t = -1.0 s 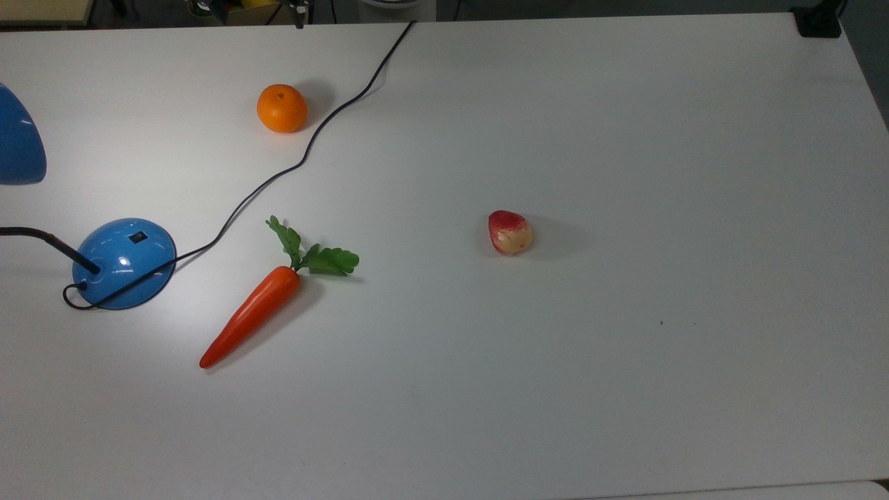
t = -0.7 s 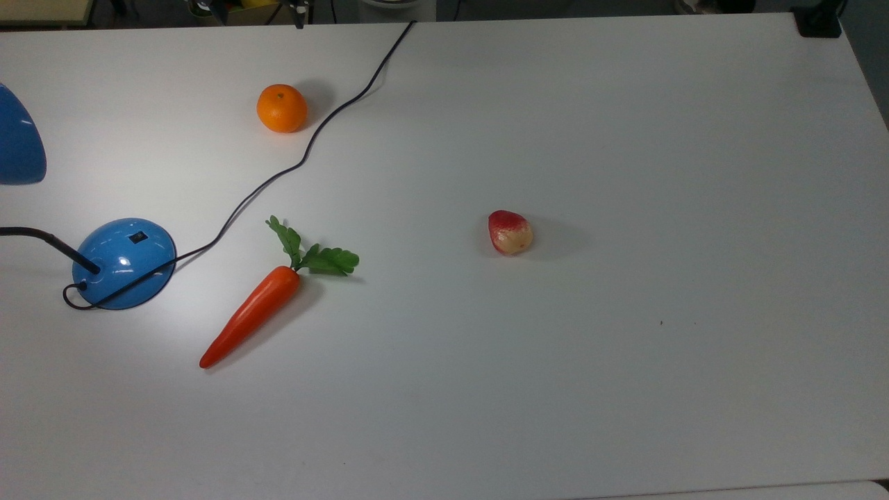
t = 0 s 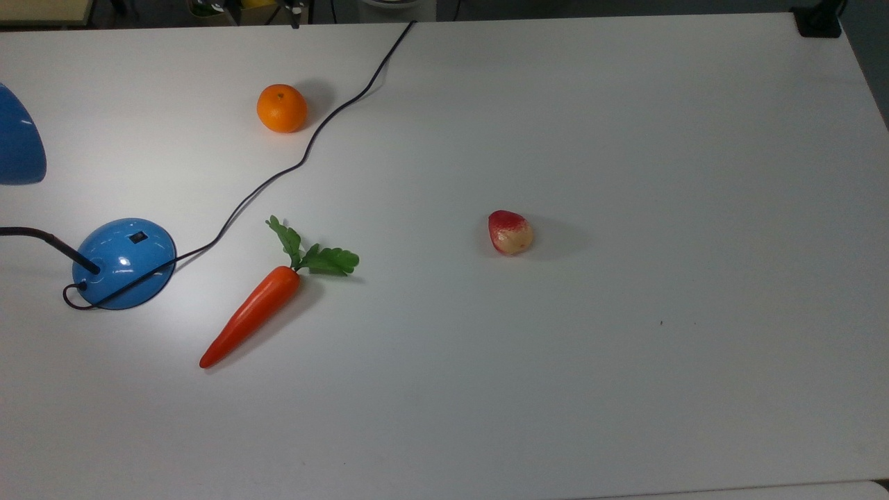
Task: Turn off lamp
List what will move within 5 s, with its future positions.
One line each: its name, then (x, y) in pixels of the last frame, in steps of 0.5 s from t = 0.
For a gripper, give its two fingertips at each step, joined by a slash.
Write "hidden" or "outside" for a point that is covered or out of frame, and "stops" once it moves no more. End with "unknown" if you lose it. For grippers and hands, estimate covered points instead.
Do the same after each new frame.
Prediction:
gripper: (236, 18)/(293, 21) (266, 24)/(267, 24) (266, 29)/(267, 29) (251, 74)/(252, 74) (177, 96)/(178, 96) (118, 133)/(119, 133) (114, 169)/(114, 169) (129, 202)/(129, 202) (141, 219)/(141, 219) (141, 227)/(141, 227) (140, 233)/(140, 233)

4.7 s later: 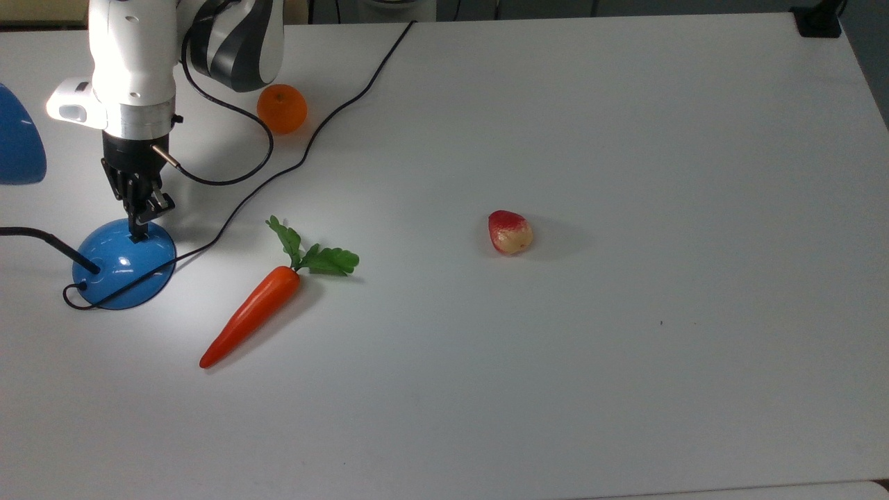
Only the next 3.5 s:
gripper: (139, 231)/(139, 231) (140, 233)/(140, 233) (140, 233)/(141, 233) (142, 233)/(142, 233) (152, 219)/(152, 219) (238, 152)/(240, 153) (271, 58)/(312, 66) (259, 33)/(329, 41)

